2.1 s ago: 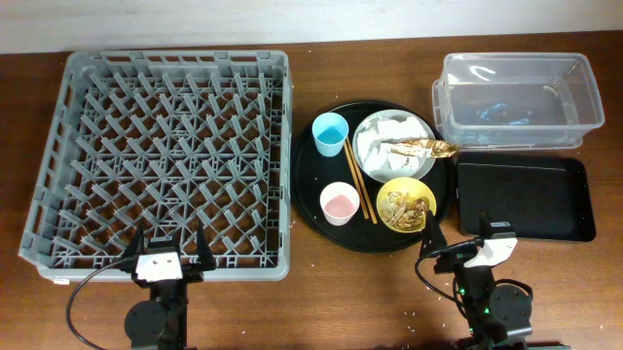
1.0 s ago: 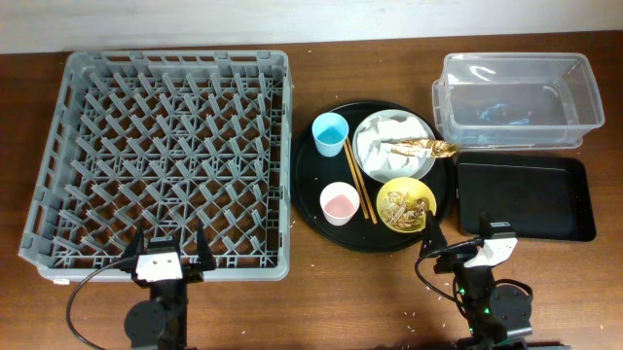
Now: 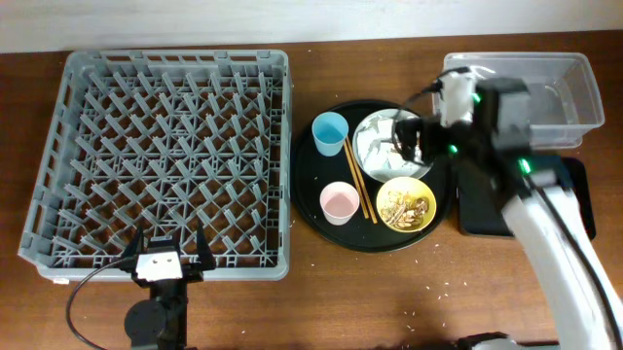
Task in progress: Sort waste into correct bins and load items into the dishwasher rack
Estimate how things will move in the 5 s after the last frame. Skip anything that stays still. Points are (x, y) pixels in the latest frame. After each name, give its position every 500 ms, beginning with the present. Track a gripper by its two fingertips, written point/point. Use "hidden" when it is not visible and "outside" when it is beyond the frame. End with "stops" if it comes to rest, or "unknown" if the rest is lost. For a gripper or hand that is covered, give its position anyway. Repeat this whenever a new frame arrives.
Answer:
gold foil wrapper: (422, 148) (422, 148) hidden hidden (536, 47) (519, 80) (482, 95) stops
crumpled white napkin: (391, 133) (391, 133) (391, 133) (403, 126) (490, 88) (506, 96) (472, 119) stops
crumpled white napkin: (396, 158) (396, 158) (396, 158) (396, 158) (396, 158) (396, 158) (396, 158) (426, 143) (476, 117) (496, 107) (496, 106)
yellow bowl: (406, 205) (406, 205) (406, 205) (406, 205) (406, 205) (406, 205) (406, 205) (406, 205) (406, 205) (422, 198) (462, 181)
food scraps: (405, 210) (405, 210) (405, 210) (405, 210) (405, 210) (405, 210) (405, 210) (405, 210) (405, 210) (422, 205) (465, 192)
robot's right gripper: (395, 126)/(441, 117) (379, 136)/(415, 159) (381, 133)/(410, 161) (395, 150)/(395, 150) (494, 71)/(494, 71) (468, 81)/(499, 100) (380, 149)/(409, 157) (392, 167)/(392, 167) (505, 76)/(510, 78) (389, 152)/(427, 156) (378, 206)/(378, 206)

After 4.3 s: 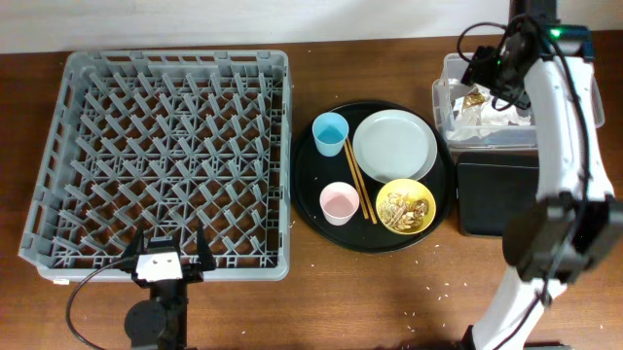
yellow bowl: (406, 205) (446, 188) (486, 170) (498, 164) (468, 175) (437, 186) (424, 195) (415, 203) (406, 211) stops
food scraps: (405, 210) (448, 197) (490, 185) (513, 180) (506, 188) (499, 197) stops
pink cup: (340, 203) (338, 202) (337, 201) (336, 200) (336, 200) (336, 200) (345, 182) (356, 158) (368, 135) (344, 105) (263, 117)
robot's left gripper: (143, 227)/(197, 221) (143, 227)/(197, 221) (143, 227)/(197, 221) (143, 227)/(197, 221) (143, 227)/(197, 221) (143, 227)/(197, 221) (143, 227)/(197, 221) (143, 227)/(197, 221) (121, 178)/(184, 176) (255, 150)/(260, 122) (262, 140)/(257, 118)
robot's right gripper: (468, 80)/(504, 95) (371, 207)/(384, 210) (449, 148)/(449, 148) (503, 154)/(503, 154) (523, 163)/(523, 163) (463, 161)/(463, 161) (374, 217)/(385, 217) (347, 196)/(356, 196) (387, 140)/(387, 140) (362, 110)/(362, 111) (276, 117)/(276, 117)

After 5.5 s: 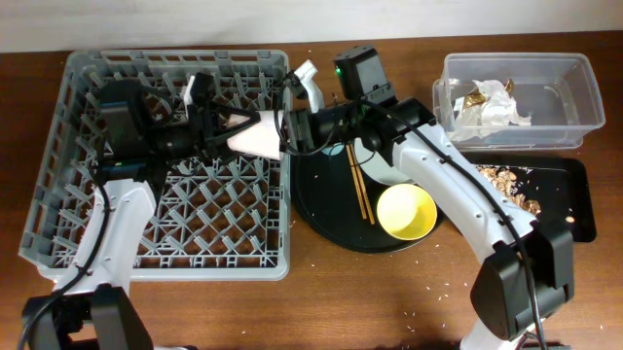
pink cup: (255, 134) (237, 112) (238, 144) (256, 212) (256, 216) (255, 219) stops
blue cup: (332, 131) (332, 131) (332, 131) (326, 126) (311, 114) (297, 101) (282, 93) (268, 95) (260, 97) (258, 141) (260, 160)
robot's left gripper: (262, 136)/(258, 119) (244, 103)/(244, 100) (220, 163)/(253, 158) (234, 203)/(272, 199) (214, 131)/(256, 122) (229, 117)/(257, 99) (281, 108)/(276, 90) (281, 109)/(279, 92) (270, 102)/(268, 91) (239, 133)/(270, 136) (235, 151)/(281, 159)
robot's right gripper: (260, 142)/(268, 141) (359, 95)/(372, 104) (366, 114)/(384, 121) (355, 118)/(380, 125) (351, 128)/(352, 129) (347, 94)/(348, 94) (297, 90)/(297, 90) (289, 95)/(289, 95) (276, 102)/(289, 106) (389, 128)/(428, 141) (393, 131)/(433, 143)

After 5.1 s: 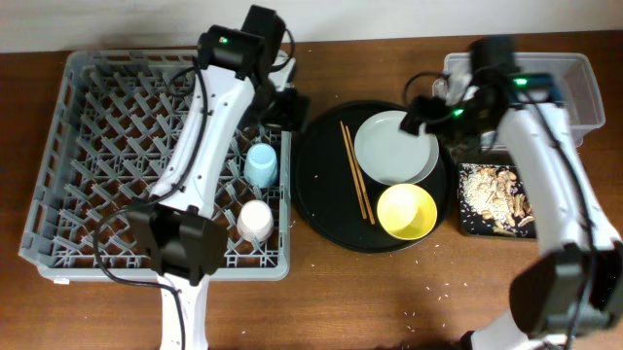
yellow bowl: (406, 211) (406, 211) (339, 140) (240, 44) (246, 63) (253, 82) (258, 115) (259, 116) (259, 116) (259, 116) hidden
pale grey plate: (396, 148) (396, 148) (396, 148) (396, 148) (396, 148) (396, 148) (396, 148) (377, 118) (328, 45) (212, 84) (213, 85)
robot's left gripper: (255, 128)/(297, 133) (375, 183)/(400, 194) (374, 206)/(374, 206) (166, 39)/(166, 39) (222, 71)/(222, 71) (228, 84)/(232, 84) (315, 84)/(350, 90) (360, 133)/(374, 136) (288, 29)/(288, 29) (172, 55)/(172, 55) (267, 54)/(314, 72)
robot's right gripper: (400, 128)/(439, 142) (500, 119)/(544, 148) stops

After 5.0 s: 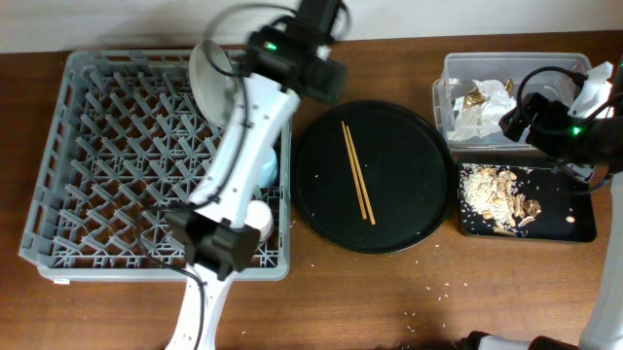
wooden chopstick: (353, 170) (352, 170) (348, 171) (324, 161) (295, 149) (273, 139) stops
wooden chopstick: (360, 175) (359, 175) (352, 176) (316, 164) (273, 150) (225, 137) (228, 156) stops
robot's left gripper: (267, 54)/(314, 72) (335, 162)/(359, 162) (349, 160)/(352, 160) (350, 153)/(353, 154) (280, 70)/(282, 70) (228, 115)/(231, 115) (203, 74)/(251, 74) (163, 71)/(231, 72) (165, 72)/(233, 73) (165, 72)/(233, 73) (159, 118)/(218, 118)
robot's right gripper: (501, 122)/(546, 149) (501, 122)/(546, 149) (501, 122)/(546, 149) (501, 122)/(546, 149) (501, 122)/(546, 150) (501, 122)/(546, 150) (501, 122)/(546, 150) (488, 106)/(547, 120) (440, 207)/(487, 206) (446, 209)/(492, 212) (446, 208)/(493, 212)

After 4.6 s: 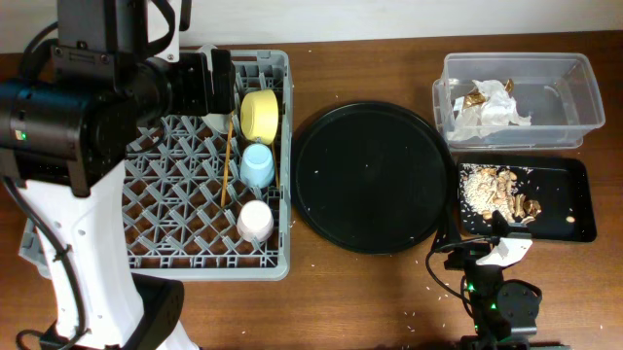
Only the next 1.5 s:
robot's left gripper: (165, 72)/(233, 73) (148, 158)/(204, 154) (147, 226)/(201, 221) (147, 226)/(201, 221)

